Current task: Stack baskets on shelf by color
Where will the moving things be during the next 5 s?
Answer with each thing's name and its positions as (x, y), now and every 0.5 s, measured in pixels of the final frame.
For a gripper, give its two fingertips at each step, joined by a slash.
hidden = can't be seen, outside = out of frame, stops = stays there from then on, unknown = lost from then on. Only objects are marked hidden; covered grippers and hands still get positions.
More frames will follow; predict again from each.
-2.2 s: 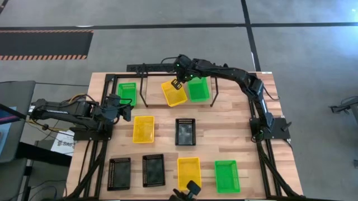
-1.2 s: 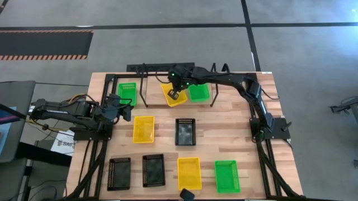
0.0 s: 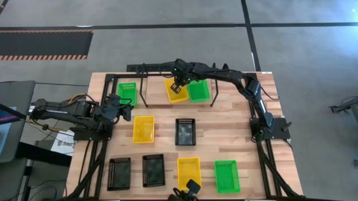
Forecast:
robot's left gripper: (131, 105)/(134, 107) (129, 104)/(132, 105) (124, 107)/(124, 107) (124, 106)/(124, 106) (125, 101)/(125, 101) (140, 113)/(140, 113) (141, 130)/(141, 130) (150, 133)/(150, 133) (169, 140)/(169, 140) (145, 130)/(145, 130) (137, 135)/(137, 135)
robot's right gripper: (178, 81)/(178, 81) (174, 82)/(174, 82) (188, 79)/(188, 79) (204, 92)/(204, 92) (210, 100)/(210, 100) (219, 121)/(219, 121) (213, 124)/(213, 124) (218, 120)/(218, 120) stops

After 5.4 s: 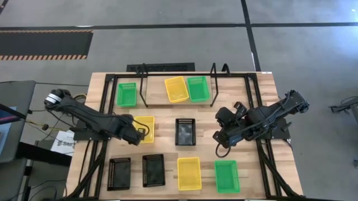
yellow plastic basket: (144, 130) (144, 130) (144, 130) (144, 130) (144, 130) (144, 130) (155, 113) (168, 96) (175, 93) (181, 90) (178, 88)
robot's left gripper: (133, 134)/(133, 134) (133, 129)/(135, 130) (131, 127)/(136, 128) (134, 128)/(139, 128) (134, 127)/(139, 127) (133, 129)/(138, 130) (148, 125)/(149, 125) (158, 88)/(158, 88) (160, 89)/(160, 89) (175, 88)/(175, 88) (168, 87)/(168, 87)
robot's right gripper: (220, 118)/(220, 118) (217, 115)/(217, 115) (217, 115)/(217, 115) (217, 115)/(217, 115) (217, 116)/(217, 116) (216, 116)/(216, 116) (216, 116)/(216, 116) (218, 114)/(218, 114) (232, 96)/(232, 96) (248, 88)/(248, 88) (255, 86)/(255, 86)

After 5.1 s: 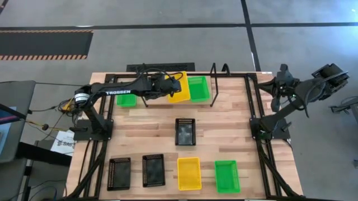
robot's left gripper: (168, 87)/(168, 87) (168, 87)/(168, 87) (167, 88)/(167, 88) (167, 90)/(167, 90) (167, 91)/(167, 91) (167, 90)/(169, 90) (168, 87)/(173, 87) (179, 97)/(181, 97) (180, 119)/(181, 119) (176, 134)/(179, 135) (174, 132)/(178, 133)
robot's right gripper: (255, 87)/(255, 87) (251, 92)/(251, 92) stops

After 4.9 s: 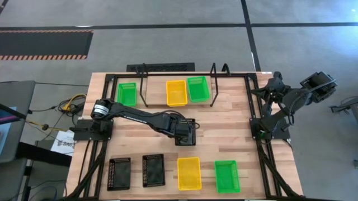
black plastic basket: (185, 132) (185, 132) (187, 132) (191, 131) (188, 116) (174, 94) (163, 89) (157, 91) stops
robot's left gripper: (174, 132)/(178, 133) (172, 132)/(177, 133) (174, 134)/(179, 136) (178, 134)/(179, 134) (180, 110)/(180, 110) (163, 92)/(163, 92) (155, 87)/(155, 87) (149, 96)/(149, 96) stops

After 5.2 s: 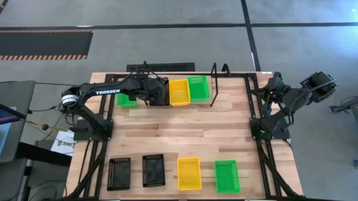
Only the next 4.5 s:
black plastic basket: (154, 170) (154, 170) (154, 170) (154, 170) (154, 170) (154, 170) (154, 170) (154, 170) (156, 171) (164, 177)
robot's left gripper: (150, 96)/(150, 96) (149, 94)/(150, 94) (150, 86)/(155, 86) (140, 115)/(145, 116) (131, 146)/(136, 145) (137, 155)/(142, 155) (140, 161)/(145, 161) (139, 159)/(143, 160) (139, 160)/(143, 161) (148, 168)/(152, 169)

